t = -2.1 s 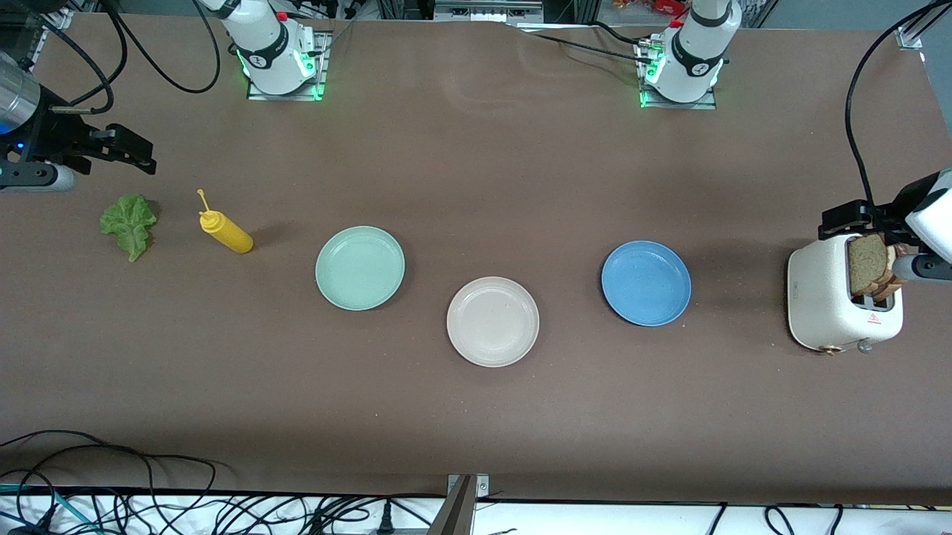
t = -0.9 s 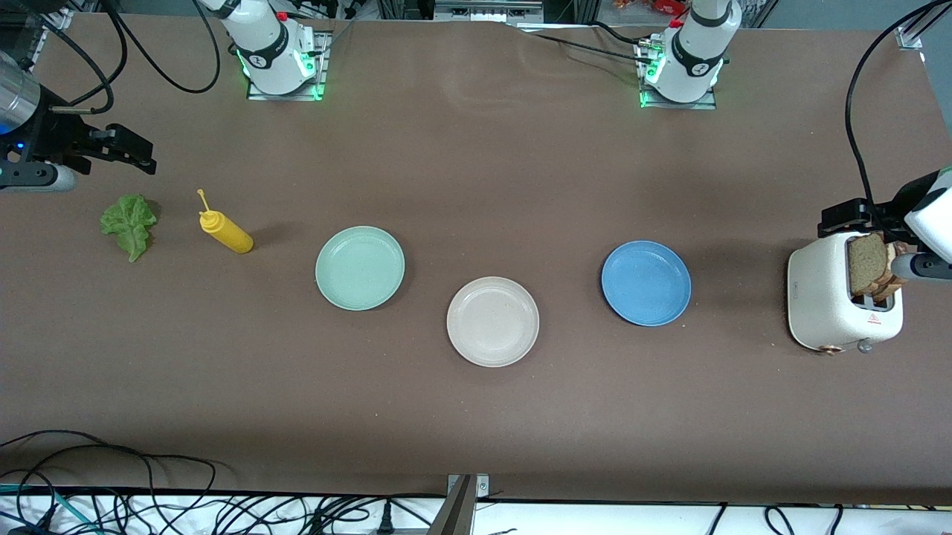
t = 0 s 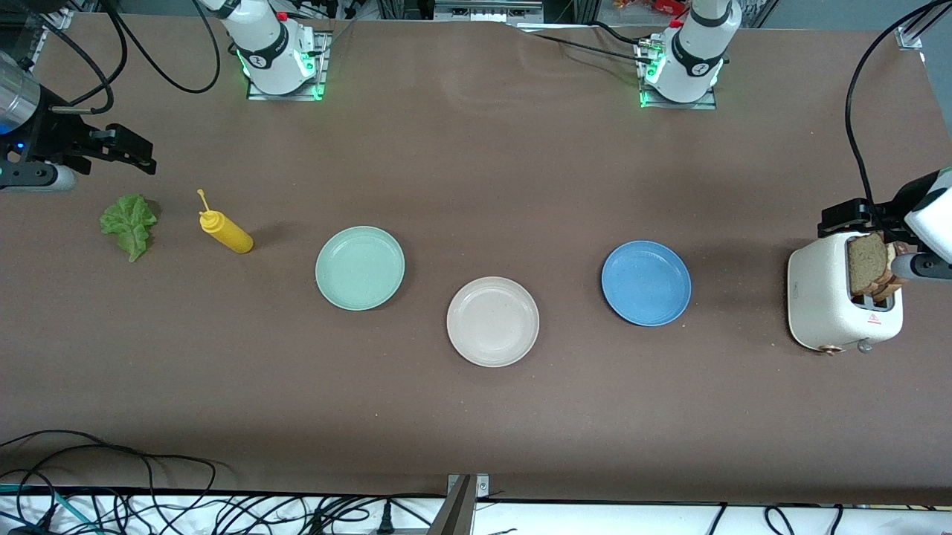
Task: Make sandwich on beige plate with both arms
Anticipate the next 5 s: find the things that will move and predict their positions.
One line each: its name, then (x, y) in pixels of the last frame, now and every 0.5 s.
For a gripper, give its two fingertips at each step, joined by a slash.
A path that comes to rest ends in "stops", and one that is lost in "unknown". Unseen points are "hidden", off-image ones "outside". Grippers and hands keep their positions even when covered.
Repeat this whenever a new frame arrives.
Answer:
robot's left gripper: (822, 230)/(883, 236) (822, 230)/(883, 236) (828, 231)/(890, 236) (868, 241)/(932, 240) (842, 282)/(897, 280) (857, 273)/(913, 279) (861, 268)/(915, 279) (852, 261)/(903, 271) (843, 259)/(892, 268) (842, 262)/(874, 267) (855, 264)/(862, 265)

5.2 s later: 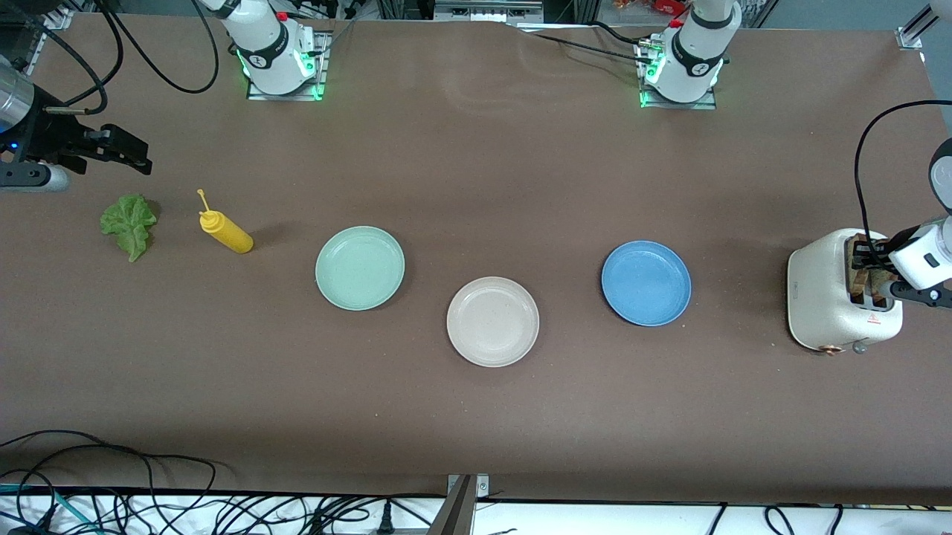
bread slice: (860, 267) (866, 263) (864, 263) (793, 266) (688, 264) (602, 266) (528, 275) (479, 297) (472, 302) stops
robot's left gripper: (855, 264)/(862, 265) (884, 258)/(889, 259) (897, 254)/(902, 256) (816, 260)/(820, 262) (700, 260)/(703, 262) (615, 261)/(618, 262) (535, 275)/(538, 275) (493, 299)/(495, 299) (485, 303)/(487, 303) stops

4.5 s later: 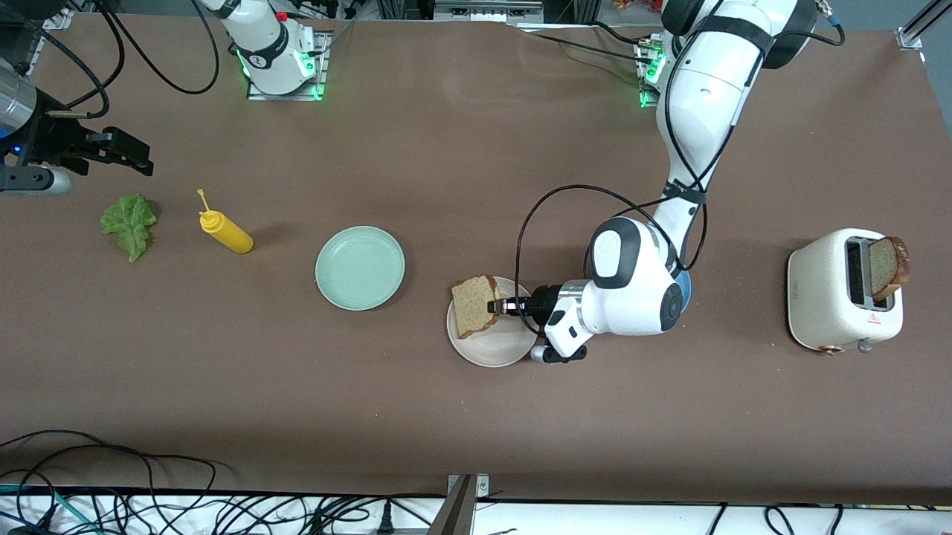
bread slice: (474, 306) (475, 306) (484, 310) (493, 313) stops
robot's left gripper: (488, 305)/(491, 305) (489, 306)/(492, 306) (493, 312)/(511, 314) (501, 318)/(528, 321) (535, 331)/(566, 336) (581, 331)/(617, 337) (644, 321)/(685, 328) (697, 310)/(742, 315) (753, 286)/(805, 289) (782, 253)/(837, 256) (794, 223)/(851, 226)
robot's right gripper: (88, 169)/(148, 170) (88, 169)/(148, 170) (88, 169)/(148, 170) (88, 169)/(148, 170) (90, 172)/(149, 175) (113, 183)/(169, 186) (105, 178)/(161, 182) (98, 184)/(153, 190) (56, 189)/(110, 194) (58, 221)/(105, 221) (74, 237)/(116, 235)

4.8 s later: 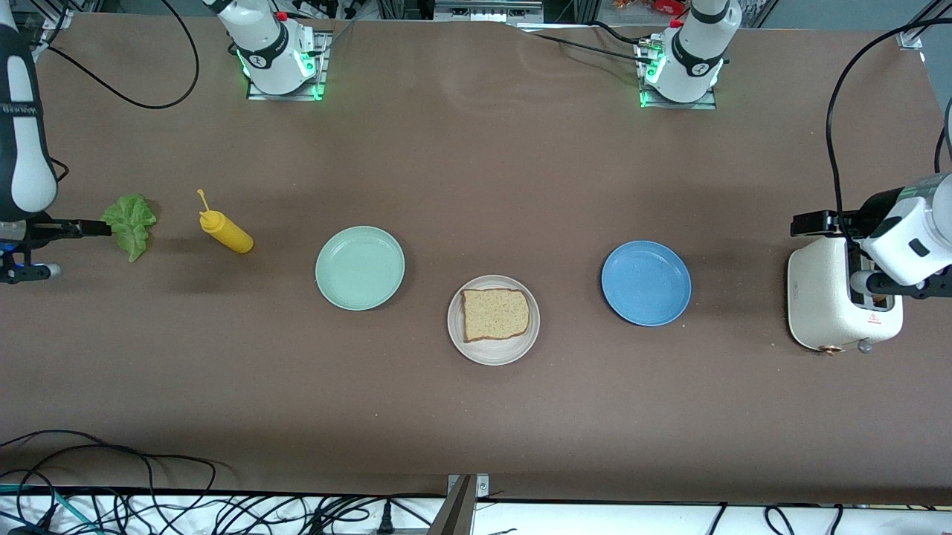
green lettuce leaf: (129, 226) (129, 226) (125, 221) (117, 223) (95, 219) (126, 224) (198, 227) (294, 242) (417, 317) (473, 317) (483, 310)
robot's left gripper: (795, 228)/(852, 231) (788, 220)/(844, 223) (781, 211)/(836, 212) (786, 204)/(842, 205) (801, 204)/(859, 205) (799, 206)/(858, 208) (800, 209)/(859, 211) (798, 212)/(857, 213) stops
robot's right gripper: (61, 233)/(106, 230) (101, 239)/(138, 237) (112, 232)/(135, 230) (121, 231)/(124, 230) (98, 226)/(100, 226) (129, 231)/(132, 231) (196, 241)/(198, 241) (287, 264)/(289, 266) (400, 336)/(401, 338) (458, 332)/(458, 334) (470, 316)/(473, 330)

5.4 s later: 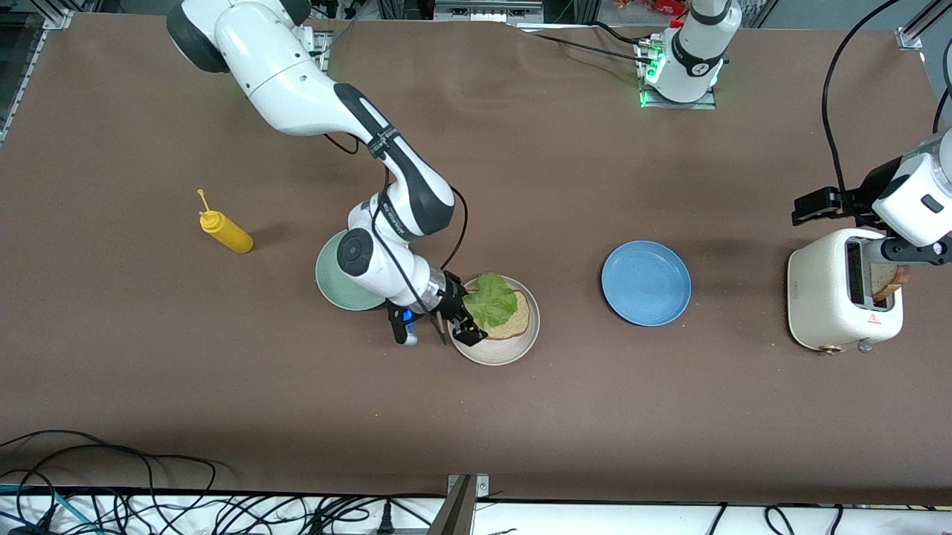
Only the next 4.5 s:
robot's right gripper: (470, 303)/(483, 336) (466, 306)/(484, 339) (424, 298)/(449, 330) (347, 283)/(383, 312) (258, 234)/(307, 255) (148, 201)/(201, 206) (112, 197)/(151, 182) (108, 221)/(134, 191) (148, 254)/(163, 217) (175, 265)/(184, 226)

